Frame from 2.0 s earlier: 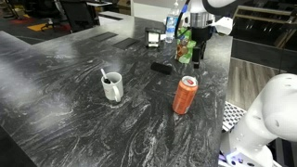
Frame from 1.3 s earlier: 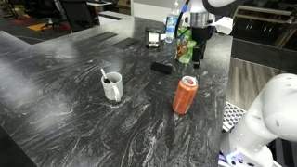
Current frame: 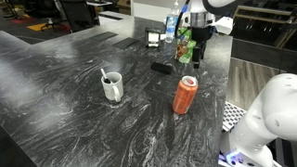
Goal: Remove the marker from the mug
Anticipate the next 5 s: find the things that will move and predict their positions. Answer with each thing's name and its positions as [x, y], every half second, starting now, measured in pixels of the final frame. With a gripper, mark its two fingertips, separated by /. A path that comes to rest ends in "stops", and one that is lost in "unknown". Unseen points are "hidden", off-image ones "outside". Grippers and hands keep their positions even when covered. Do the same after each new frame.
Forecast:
gripper: [200, 59]/[197, 67] [190, 59]/[189, 70] [175, 50]/[175, 62] [161, 55]/[166, 65] [157, 57]/[163, 67] [148, 52]/[153, 63] [139, 60]/[147, 72] [130, 61]/[139, 74] [119, 61]/[128, 74] [113, 67]/[124, 79] [109, 73]/[121, 85]

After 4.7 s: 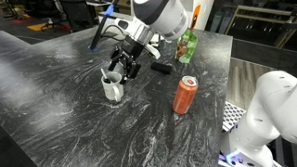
marker with black cap: [111, 87] [111, 87] [111, 87] [111, 87] [111, 87] [111, 87] [111, 85] [109, 75] [107, 54] [123, 57] [138, 60]
gripper: [111, 71]/[122, 83] [109, 74]/[120, 86] [108, 74]/[119, 86] [106, 76]/[119, 87] [106, 81]/[114, 89] [106, 82]/[109, 85] [106, 82]/[109, 84] [102, 72]/[105, 74] [99, 49]/[102, 52] [111, 36]/[112, 39] [131, 56]/[132, 59]

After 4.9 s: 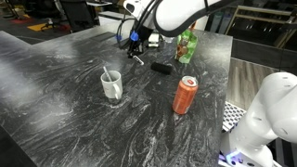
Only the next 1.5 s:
marker with black cap: [137, 59] [144, 68] [151, 77] [153, 79]
gripper: [129, 54]/[130, 56] [138, 67]/[138, 69] [141, 76]/[141, 78] [140, 75]/[142, 84]

